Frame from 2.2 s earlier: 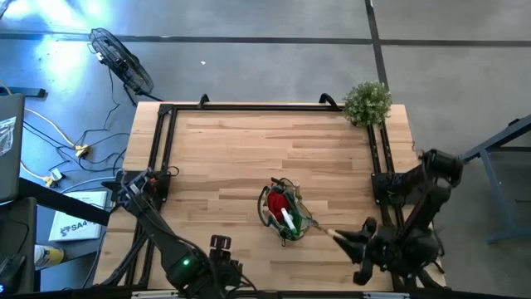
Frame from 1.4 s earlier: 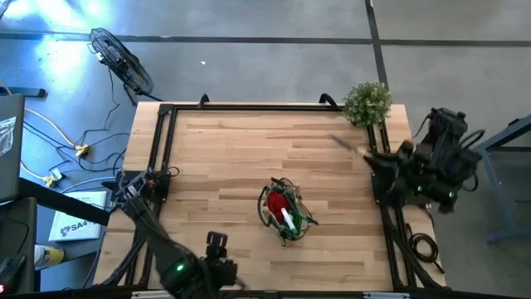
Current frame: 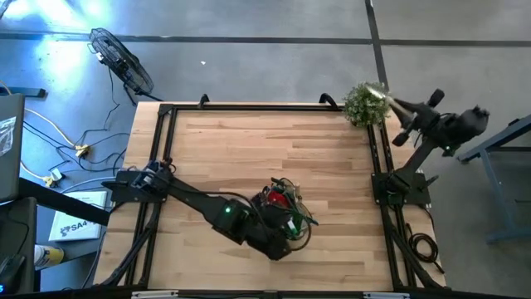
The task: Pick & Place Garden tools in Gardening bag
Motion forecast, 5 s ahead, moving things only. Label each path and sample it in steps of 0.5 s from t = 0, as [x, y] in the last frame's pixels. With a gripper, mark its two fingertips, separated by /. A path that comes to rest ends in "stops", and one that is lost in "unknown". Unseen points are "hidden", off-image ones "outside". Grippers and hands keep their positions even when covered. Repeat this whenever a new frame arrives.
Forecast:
small trowel with wooden handle: [385, 99] [359, 164] [376, 191] [367, 203] [348, 209] [334, 217] [325, 218] [321, 213] [315, 210] [308, 213] [306, 216]
robot's left gripper: [283, 217]/[289, 228] [318, 214]/[325, 224] [325, 207]/[333, 216] [313, 185]/[323, 195] [302, 185]/[313, 194] [292, 204]/[303, 214] [282, 223]/[293, 235] [287, 228]/[296, 240] [286, 228]/[294, 241] [289, 234]/[296, 246] [285, 232]/[293, 245]
robot's right gripper: [390, 104]/[392, 101] [368, 164]/[368, 161] [383, 186]/[380, 184] [373, 202]/[370, 200] [356, 208]/[354, 208] [343, 215]/[340, 214] [332, 218]/[329, 217] [323, 202]/[320, 201] [322, 208]/[319, 206] [317, 212]/[314, 210] [313, 213]/[310, 211]

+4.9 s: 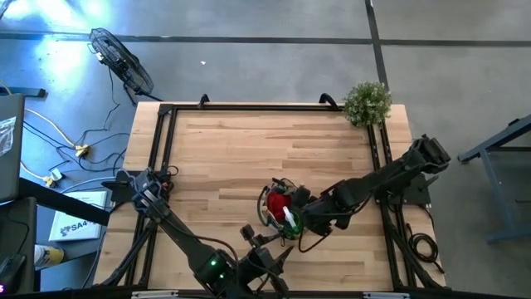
robot's left gripper: [285, 232]/[293, 245] [287, 234]/[294, 246] [286, 233]/[293, 245] [278, 221]/[284, 236] [243, 159]/[248, 169] [227, 116]/[227, 116] [236, 117]/[236, 117] [226, 147]/[226, 147] [223, 164]/[223, 164] [214, 176]/[214, 176] [204, 195]/[204, 195]
robot's right gripper: [313, 212]/[310, 211] [310, 216]/[303, 212] [313, 211]/[304, 204] [302, 200]/[300, 194] [348, 171]/[358, 155] [365, 141]/[365, 141] [363, 151]/[363, 151] [357, 184]/[357, 184] [349, 203]/[349, 203] [336, 195]/[336, 195] [330, 178]/[330, 178]

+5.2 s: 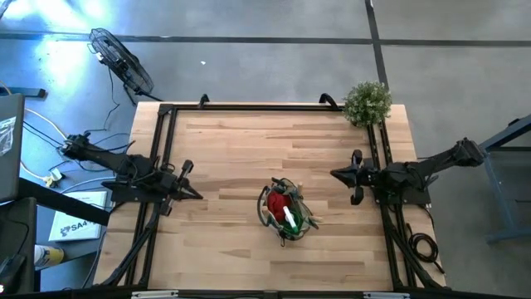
robot's left gripper: [203, 199]/[203, 199] [205, 208]/[205, 208] [205, 210]/[205, 210] [208, 204]/[208, 204] [208, 204]/[208, 204] [208, 204]/[208, 204] [203, 199]/[203, 199] stops

